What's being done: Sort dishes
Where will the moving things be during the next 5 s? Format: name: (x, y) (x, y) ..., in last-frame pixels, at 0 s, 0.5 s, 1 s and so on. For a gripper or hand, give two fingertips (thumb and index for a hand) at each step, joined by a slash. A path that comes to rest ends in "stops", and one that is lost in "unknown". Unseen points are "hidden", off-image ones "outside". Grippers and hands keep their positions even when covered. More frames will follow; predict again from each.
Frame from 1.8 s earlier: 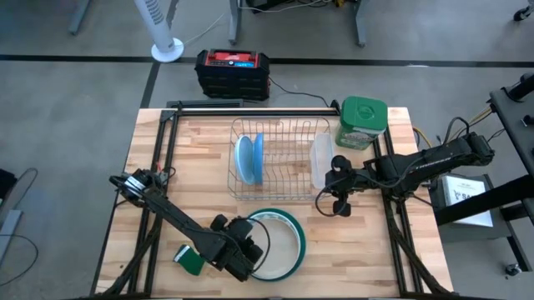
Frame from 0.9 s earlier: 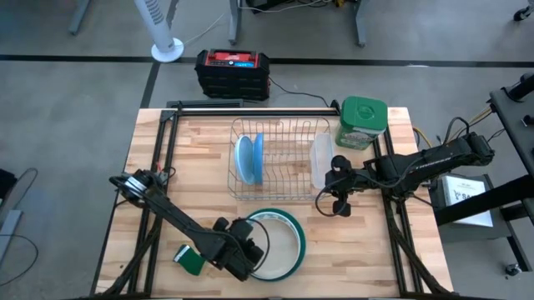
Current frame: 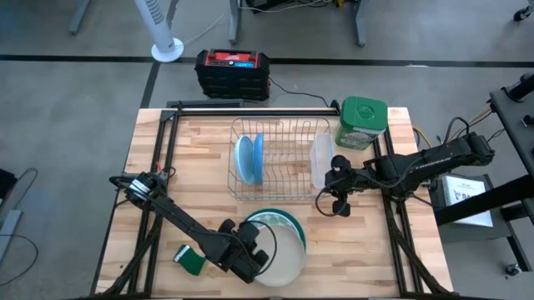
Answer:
beige plate: (276, 256) (269, 257) (277, 250) (285, 242) (288, 233) (291, 227) (294, 223) (298, 206) (303, 183) (308, 161) (290, 150)
robot's left gripper: (253, 240)/(253, 241) (250, 235)/(250, 236) (258, 228)/(258, 228) (263, 219)/(263, 219) (265, 213)/(265, 213) (266, 211)/(266, 211) (266, 212)/(271, 219) (257, 204)/(267, 219) (251, 204)/(259, 219) (248, 205)/(255, 219) (232, 193)/(241, 206)
robot's right gripper: (323, 191)/(323, 191) (326, 191)/(326, 191) (325, 192)/(325, 192) (321, 212)/(320, 208) (310, 223)/(307, 210) (304, 217)/(304, 212) (306, 201)/(306, 200) (313, 189)/(313, 188) (324, 164)/(324, 164) (313, 148)/(313, 148) (291, 138)/(291, 138)

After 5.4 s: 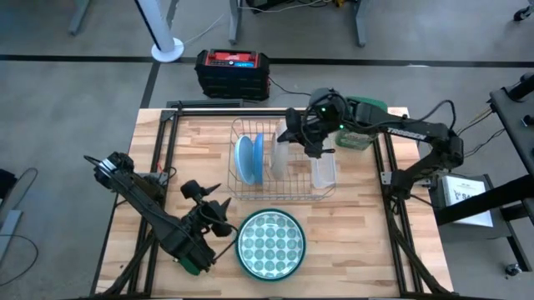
beige plate: (280, 150) (273, 151) (272, 152) (271, 153) (271, 155) (271, 157) stops
robot's left gripper: (221, 185)/(230, 198) (213, 179)/(223, 191) (213, 179)/(223, 191) (213, 179)/(223, 191) (213, 179)/(223, 191) (213, 179)/(223, 191) (213, 179)/(223, 191) (214, 179)/(223, 191) (214, 179)/(223, 191) (217, 182)/(226, 195) (234, 203)/(242, 217)
robot's right gripper: (279, 141)/(279, 141) (272, 142)/(272, 142) (270, 140)/(270, 140) (268, 142)/(268, 142) (269, 146)/(268, 146) (269, 147)/(268, 147) (270, 148)/(267, 146) (273, 143)/(267, 139) (276, 138)/(269, 133) (290, 117)/(286, 109) (318, 128)/(318, 121)

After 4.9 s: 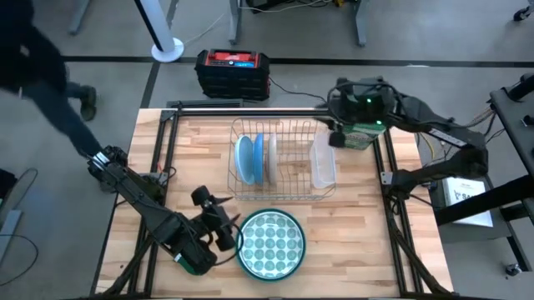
robot's left gripper: (232, 199)/(240, 213) (239, 220)/(245, 235) (248, 234)/(254, 248) (251, 239)/(255, 251) (252, 242)/(255, 251) (251, 244)/(254, 253) (255, 247)/(257, 256) (257, 247)/(259, 256) (260, 248)/(261, 257) (257, 251)/(259, 261) (256, 255)/(258, 265)
robot's right gripper: (312, 117)/(313, 109) (326, 171)/(326, 167) (319, 217)/(318, 213) (311, 235)/(311, 232) (311, 239)/(311, 235) (306, 243)/(308, 238) (299, 244)/(303, 237) (294, 242)/(298, 235) (296, 235)/(296, 234) (299, 231)/(299, 231) (300, 227)/(300, 227)

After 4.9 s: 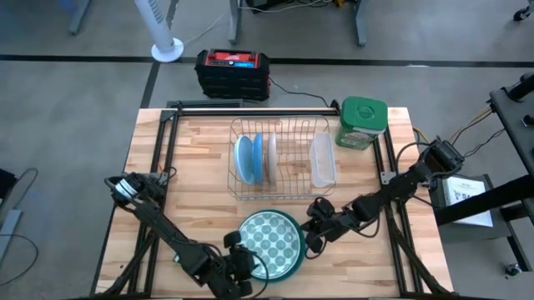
robot's left gripper: (256, 254)/(259, 264) (251, 251)/(254, 260) (252, 249)/(255, 258) (254, 247)/(257, 256) (258, 246)/(261, 254) (259, 245)/(262, 254) (259, 245)/(263, 254) (254, 252)/(257, 262) (232, 241)/(239, 250) (233, 236)/(243, 248) (237, 234)/(247, 245)
robot's right gripper: (300, 228)/(300, 228) (299, 230)/(299, 230) (299, 232)/(299, 232) (297, 235)/(300, 230) (295, 236)/(298, 230) (294, 229)/(295, 226) (294, 223)/(294, 223) (293, 222)/(293, 222) (293, 223)/(293, 223) (290, 222)/(290, 221) (289, 220)/(289, 220)

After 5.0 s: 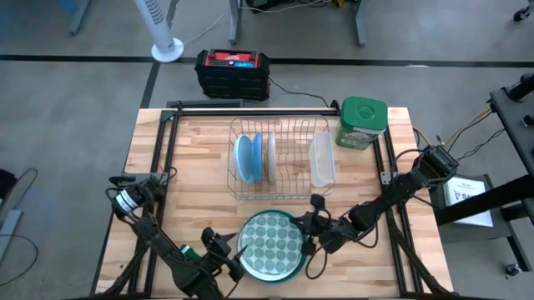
green patterned plate: (271, 243) (272, 245) (272, 246) (273, 248) (273, 252) (275, 252) (275, 252) (277, 254) (277, 250) (275, 247) (273, 245)
white plate: (270, 247) (271, 247) (272, 247) (272, 247) (272, 247) (273, 247) (273, 247) (276, 256) stops
dark teal plate: (272, 246) (272, 246) (272, 246) (272, 246) (272, 246) (272, 246) (272, 246) (275, 255) stops
robot's left gripper: (237, 234)/(247, 245) (241, 237)/(249, 248) (249, 237)/(257, 248) (250, 239)/(257, 250) (255, 239)/(262, 250) (258, 234)/(265, 245) (259, 232)/(266, 243) (260, 238)/(266, 250) (253, 230)/(259, 243) (248, 231)/(256, 243) (256, 235)/(261, 247)
robot's right gripper: (289, 220)/(289, 220) (291, 225)/(291, 225) (300, 232)/(300, 232) (300, 239)/(303, 232) (293, 239)/(298, 228) (294, 238)/(297, 231) (294, 234)/(294, 232) (293, 231)/(293, 231) (293, 227)/(293, 227) (289, 222)/(289, 221) (285, 222)/(285, 222)

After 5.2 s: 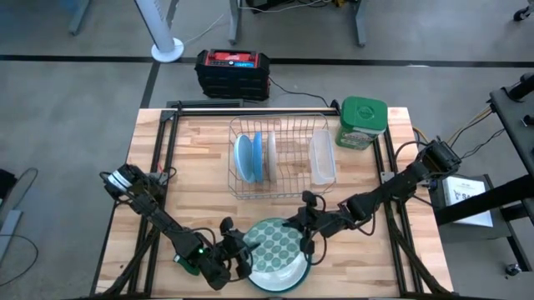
green patterned plate: (272, 245) (274, 242) (275, 238) (277, 238) (281, 235) (303, 222) (322, 198) (312, 163) (300, 153) (294, 151) (291, 152)
human hand: outside outside outside outside outside outside outside outside (320, 298)/(323, 295) (308, 298)/(312, 288) (300, 296)/(304, 283)
robot's left gripper: (257, 235)/(260, 243) (258, 236)/(259, 238) (260, 239)/(260, 240) (265, 239)/(266, 242) (265, 239)/(268, 246) (258, 243)/(262, 253) (244, 245)/(248, 255) (236, 230)/(241, 239) (232, 225)/(238, 233) (230, 221)/(235, 230) (229, 220)/(234, 228)
robot's right gripper: (283, 222)/(283, 222) (284, 222)/(284, 221) (289, 233)/(288, 226) (288, 231)/(288, 228) (295, 224)/(295, 223) (315, 202)/(314, 201) (327, 178)/(327, 177) (316, 148)/(315, 147) (298, 139)/(297, 138) (293, 138)/(292, 138) (289, 138)/(288, 138)

